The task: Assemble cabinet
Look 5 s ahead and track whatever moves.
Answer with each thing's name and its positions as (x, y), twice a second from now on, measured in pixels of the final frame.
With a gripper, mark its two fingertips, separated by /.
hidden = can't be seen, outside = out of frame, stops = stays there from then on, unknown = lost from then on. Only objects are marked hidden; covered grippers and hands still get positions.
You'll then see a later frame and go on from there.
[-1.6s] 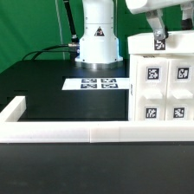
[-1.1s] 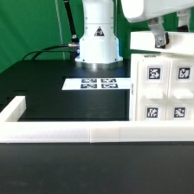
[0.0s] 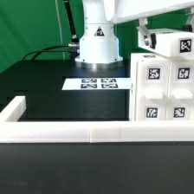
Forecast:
white cabinet top: (168, 43) (167, 43) (166, 44) (166, 44) (165, 45) (167, 45) (165, 46) (164, 46) stops
gripper: (154, 44)/(184, 37) (152, 45)/(185, 38) (152, 45)/(185, 38) (152, 45)/(178, 39) (157, 44)/(171, 39) (164, 43)/(165, 41) (169, 41)/(163, 42) (172, 29)/(169, 24) (171, 28)/(175, 21) (166, 29)/outside (163, 31)/outside

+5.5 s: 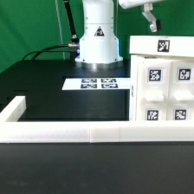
white cabinet top: (164, 46) (164, 46) (164, 46) (164, 46) (164, 46) (163, 46) (164, 47) (168, 47) (170, 48) (167, 47) (165, 47)
gripper: (160, 30)/outside (164, 29)/outside (169, 32)/(187, 28) (170, 39)/(178, 35) (158, 51)/(170, 43) (158, 50)/(167, 45) (154, 51)/(172, 45) (152, 50)/(180, 46) (152, 50)/(185, 46) (154, 50)/(186, 47) (158, 49)/(183, 47)

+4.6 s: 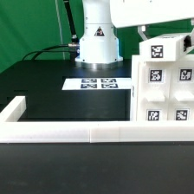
white cabinet top: (166, 47) (164, 47) (165, 46) (165, 46) (162, 47) (160, 48) stops
white cabinet body with doors: (165, 92) (164, 91) (164, 90) (164, 90) (162, 90) (160, 90) stops
gripper: (154, 49)/(186, 47) (159, 49)/(183, 47) (165, 48)/(179, 49) (175, 47)/(179, 49) (179, 46)/(178, 49) (182, 28)/(183, 28) (178, 27)/(192, 25) (171, 28)/outside (168, 30)/outside (165, 31)/outside (168, 32)/outside

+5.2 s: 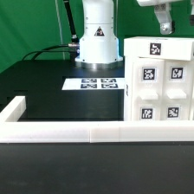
white cabinet top: (160, 48) (160, 48) (160, 48) (160, 47) (161, 47) (163, 47) (164, 47) (159, 47) (155, 47) (160, 46) (164, 45)
white cabinet body with doors: (160, 90) (160, 90) (160, 90) (160, 90) (160, 90) (160, 90) (160, 89) (159, 90) (159, 90) (162, 89) (165, 89)
gripper: (169, 33)/(192, 26) (166, 38)/(177, 31) (156, 49)/(169, 41) (155, 53)/(166, 46) (152, 53)/(168, 46) (148, 52)/(171, 47) (146, 52)/(175, 48) (142, 52)/(173, 48) (143, 51)/(172, 47) (152, 50)/(174, 47) (159, 49)/(172, 48)

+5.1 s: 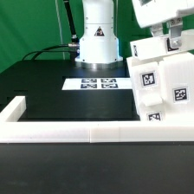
white cabinet top: (165, 45) (172, 46) (174, 45) stops
white cabinet body with doors: (166, 89) (168, 89) stops
gripper: (163, 49)/(174, 48) (180, 48)/(179, 51) (182, 45)/(180, 48) (187, 28)/(186, 27) (182, 29)/outside (175, 26)/outside (170, 29)/outside (169, 28)/outside (175, 28)/outside (180, 31)/(186, 27) (175, 50)/(180, 42)

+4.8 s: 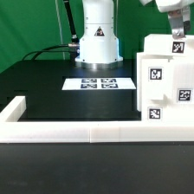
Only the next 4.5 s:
white cabinet top: (174, 45) (174, 45) (173, 46) (173, 46) (173, 46) (173, 46) (177, 47) (179, 47) (180, 48) (181, 48)
gripper: (178, 41)/(183, 35) (174, 53)/(180, 45) (173, 52)/(179, 46) (167, 52)/(185, 46) (161, 51)/(189, 45) (154, 51)/(185, 46) (147, 52)/(192, 45) (149, 42)/outside (151, 36)/outside (151, 37)/outside

